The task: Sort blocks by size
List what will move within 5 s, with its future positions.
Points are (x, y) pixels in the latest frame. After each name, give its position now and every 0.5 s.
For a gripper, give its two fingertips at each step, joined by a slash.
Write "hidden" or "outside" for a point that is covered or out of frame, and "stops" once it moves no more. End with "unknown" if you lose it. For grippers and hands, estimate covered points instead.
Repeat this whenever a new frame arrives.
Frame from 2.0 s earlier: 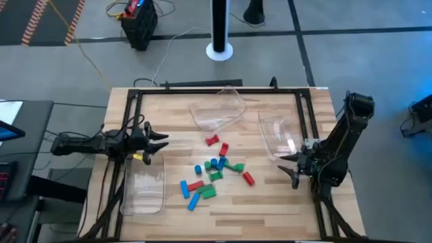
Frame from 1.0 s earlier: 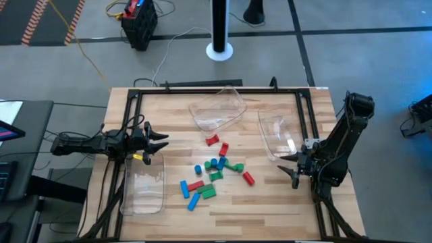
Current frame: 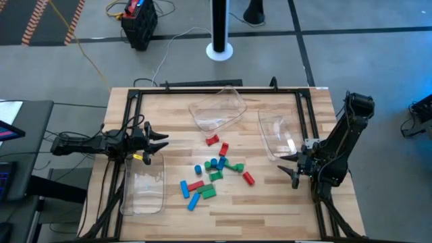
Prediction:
robot's right gripper: (277, 166)/(280, 156) (277, 166)/(280, 156) (277, 166)/(280, 156) (277, 166)/(280, 156) (277, 166)/(280, 156) (275, 171)/(277, 161) (268, 166)/(271, 158) (264, 151)/(269, 144) (262, 142)/(268, 137) (257, 135)/(264, 131) (239, 155)/(241, 144)

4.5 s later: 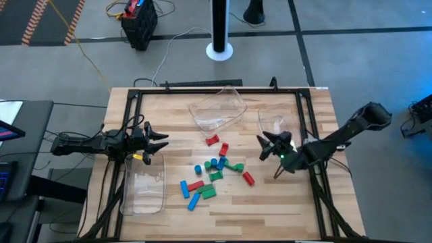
robot's right gripper: (257, 135)/(264, 131) (239, 155)/(241, 144) (232, 169)/(232, 157) (222, 168)/(221, 157) (216, 168)/(214, 157) (214, 168)/(213, 157) (214, 168)/(212, 158) (213, 168)/(212, 159) (213, 167)/(212, 160) (212, 166)/(211, 159) (212, 159)/(212, 153)

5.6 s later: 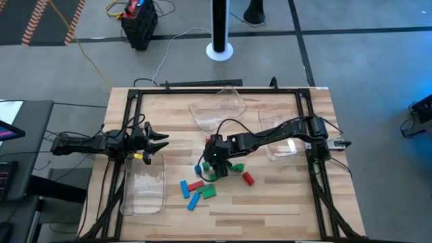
robot's right gripper: (210, 165)/(209, 153) (210, 166)/(209, 154) (210, 165)/(209, 158) (210, 164)/(209, 157) (204, 163)/(203, 156) (197, 163)/(195, 155) (201, 136)/(200, 129) (209, 112)/(210, 105) (213, 110)/(216, 104) (215, 113)/(218, 106) (207, 114)/(209, 106)

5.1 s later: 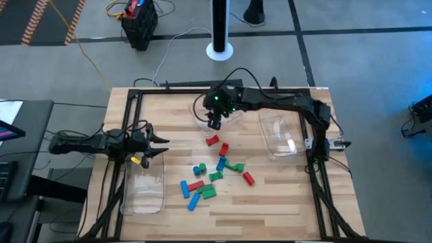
robot's left gripper: (169, 142)/(169, 149) (176, 137)/(176, 144) (195, 151)/(193, 158) (209, 171)/(205, 177) (213, 179)/(209, 184) (213, 175)/(209, 179) (212, 179)/(211, 180) (211, 177)/(210, 178) (209, 173)/(208, 175) stops
robot's right gripper: (205, 116)/(207, 108) (207, 143)/(207, 134) (224, 164)/(223, 155) (243, 179)/(243, 169) (247, 187)/(246, 177) (245, 188)/(245, 178) (243, 186)/(243, 176) (242, 184)/(242, 174) (230, 185)/(230, 175) (218, 177)/(217, 170) (215, 175)/(214, 169)

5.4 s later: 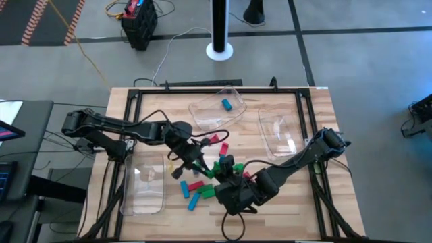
green arch block: (213, 171) (215, 165) (238, 145) (248, 123) (252, 109) hidden hidden hidden hidden hidden hidden
robot's left gripper: (208, 174)/(207, 175) (210, 166)/(208, 170) (205, 159)/(202, 164) (196, 161)/(193, 166) (187, 157)/(184, 162) (180, 155)/(176, 161) stops
robot's right gripper: (214, 172)/(213, 169) (218, 168)/(218, 165) (238, 146)/(239, 144) (249, 126)/(250, 123) (258, 106)/(259, 104) (261, 97)/(263, 96) (269, 121)/(271, 120) (272, 131)/(273, 129) (270, 131)/(275, 128) (257, 133)/(260, 128) (229, 178)/(229, 170)

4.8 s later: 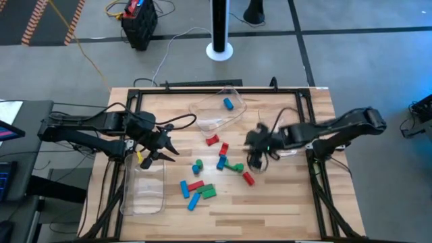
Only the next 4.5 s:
green rectangular block: (209, 194) (209, 194) (207, 193) (211, 191) (220, 188) (220, 188) (220, 188) (219, 189) stops
robot's left gripper: (178, 155)/(175, 161) (181, 157)/(178, 162) (184, 159)/(182, 164) stops
robot's right gripper: (242, 152)/(244, 145) (221, 193)/(220, 185) (213, 201)/(211, 193) (218, 199)/(216, 188) (225, 196)/(223, 187) (223, 194)/(221, 184) (223, 195)/(221, 184) (223, 194)/(222, 184) (220, 195)/(219, 187) (220, 193)/(220, 189)

